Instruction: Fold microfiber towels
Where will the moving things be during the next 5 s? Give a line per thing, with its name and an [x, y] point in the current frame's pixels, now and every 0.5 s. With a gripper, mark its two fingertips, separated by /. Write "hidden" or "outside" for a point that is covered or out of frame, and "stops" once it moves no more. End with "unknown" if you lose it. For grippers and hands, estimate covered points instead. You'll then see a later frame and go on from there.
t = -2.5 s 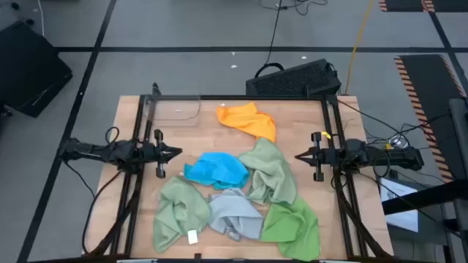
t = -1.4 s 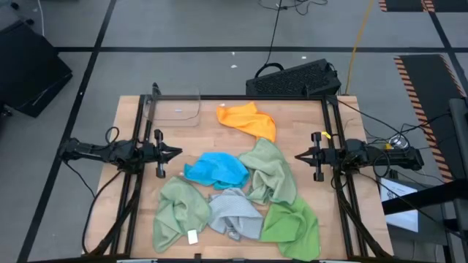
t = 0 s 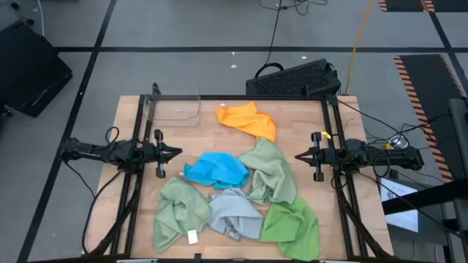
robot's left gripper: [183, 151]/[183, 152] [183, 151]/[183, 152] [183, 151]/[183, 152] [183, 151]/[183, 152] [183, 151]/[183, 152] [181, 154]/[181, 156] [174, 143]/[174, 145] [173, 137]/[172, 139] [179, 144]/[179, 145] [183, 146]/[183, 148] [190, 156]/[190, 158]
robot's right gripper: [294, 158]/[294, 158] [294, 158]/[294, 158] [294, 158]/[294, 158] [294, 158]/[294, 158] [294, 158]/[294, 158] [294, 158]/[294, 158] [294, 158]/[294, 158] [294, 158]/[294, 158] [298, 151]/[298, 151] [294, 139]/[294, 139] [281, 144]/[281, 144]

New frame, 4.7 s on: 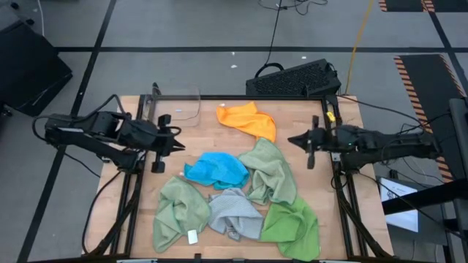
blue microfiber towel: [217, 170] [217, 170] [217, 170] [218, 170] [221, 170] [225, 169] [227, 169] [227, 169] [228, 169] [231, 166] [234, 164]
robot's left gripper: [186, 148]/[186, 150] [193, 162]/[193, 168] [193, 173]/[192, 181] [195, 177]/[195, 178] [208, 164]/[208, 164] [215, 159]/[215, 159] [217, 158]/[217, 158] [218, 145]/[218, 146] [220, 144]/[220, 144] [220, 152]/[220, 152] [220, 158]/[220, 159]
robot's right gripper: [287, 140]/[287, 140] [279, 146]/[279, 146] [266, 148]/[266, 148] [251, 152]/[251, 152] [236, 166]/[236, 163] [225, 176]/[226, 168] [231, 170]/[231, 169] [235, 173]/[235, 170] [232, 173]/[234, 164] [243, 157]/[243, 157] [256, 147]/[259, 142]

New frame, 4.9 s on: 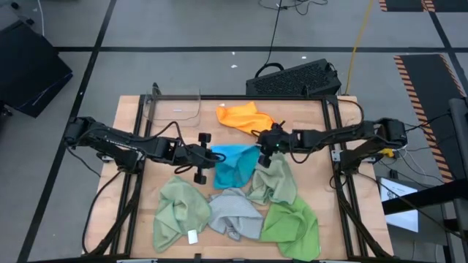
robot's left gripper: [220, 159]/[220, 159] [222, 156]/[221, 157] [222, 157]/[222, 157] [222, 157]/[222, 157] [221, 156]/[221, 156] [224, 158]/[224, 161] [241, 154]/[240, 166] [231, 158]/[231, 159] [223, 145]/[223, 146] [226, 147]/[226, 148] [227, 146]/[227, 146]
robot's right gripper: [256, 146]/[257, 143] [246, 163]/[247, 156] [243, 158]/[243, 151] [238, 153]/[239, 148] [242, 151]/[242, 151] [245, 155]/[245, 154] [245, 151]/[245, 150] [247, 148]/[247, 147] [256, 160]/[258, 153] [247, 156]/[249, 149] [244, 153]/[245, 150]

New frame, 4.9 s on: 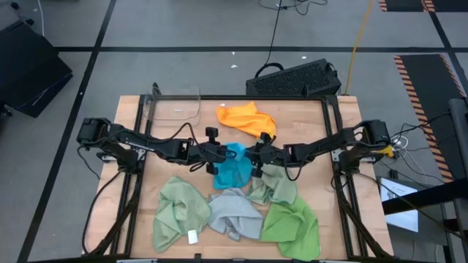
robot's left gripper: [228, 147]/[228, 147] [226, 143]/[226, 144] [240, 149]/[239, 159] [245, 147]/[245, 157] [245, 147]/[243, 155] [240, 146]/[239, 149] [242, 141]/[241, 151] [238, 139]/[238, 139] [237, 140]/[237, 141] [237, 140]/[237, 141] [226, 143]/[226, 152]
robot's right gripper: [245, 154]/[246, 149] [245, 152]/[245, 151] [245, 149]/[245, 149] [245, 149]/[245, 149] [245, 150]/[245, 150] [246, 151]/[246, 151] [246, 151]/[246, 151] [247, 150]/[248, 148] [250, 153]/[251, 148] [251, 148]/[251, 148] [261, 133]/[261, 133]

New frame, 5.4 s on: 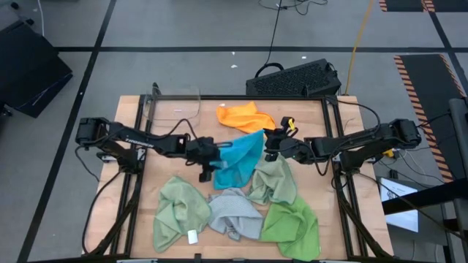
blue microfiber towel: [238, 159] [237, 159] [237, 158] [233, 162] [225, 171] [225, 165] [224, 159] [225, 164] [225, 161] [226, 158] [225, 162]
robot's left gripper: [221, 162]/[221, 169] [219, 164]/[219, 171] [217, 166]/[217, 166] [207, 164]/[207, 164] [192, 147]/[192, 147] [190, 120]/[190, 121] [190, 136]/[190, 137] [193, 157]/[193, 157] [197, 129]/[197, 129] [197, 130]/[197, 130] [195, 145]/[195, 145]
robot's right gripper: [264, 129]/[264, 129] [264, 128]/[264, 128] [264, 128]/[264, 128] [256, 131]/[256, 131] [258, 136]/[258, 136] [256, 114]/[256, 114] [248, 137]/[248, 137] [251, 162]/[251, 162] [254, 144]/[254, 144] [258, 146]/[258, 146] [254, 161]/[254, 161]

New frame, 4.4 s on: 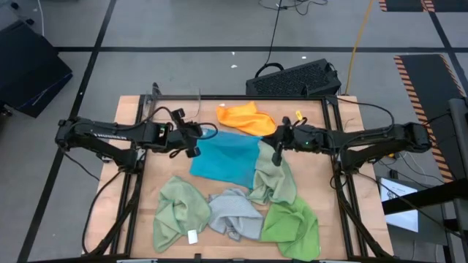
robot's left gripper: [198, 127]/[198, 128] [194, 140]/[194, 141] [193, 149]/[193, 150] [193, 155]/[194, 155] [195, 158]/[195, 158] [195, 161]/[195, 162] [190, 162]/[191, 168] [199, 146]/[201, 154] [204, 138]/[206, 149] [201, 142]/[201, 147] [202, 146]/[202, 147]
robot's right gripper: [260, 140]/[260, 140] [254, 160]/[254, 160] [254, 167]/[254, 167] [253, 174]/[253, 174] [253, 179]/[253, 179] [252, 181]/[252, 179] [256, 190]/[255, 183] [255, 173]/[254, 167] [255, 168]/[254, 161] [254, 167]/[253, 160] [239, 158]/[240, 152]

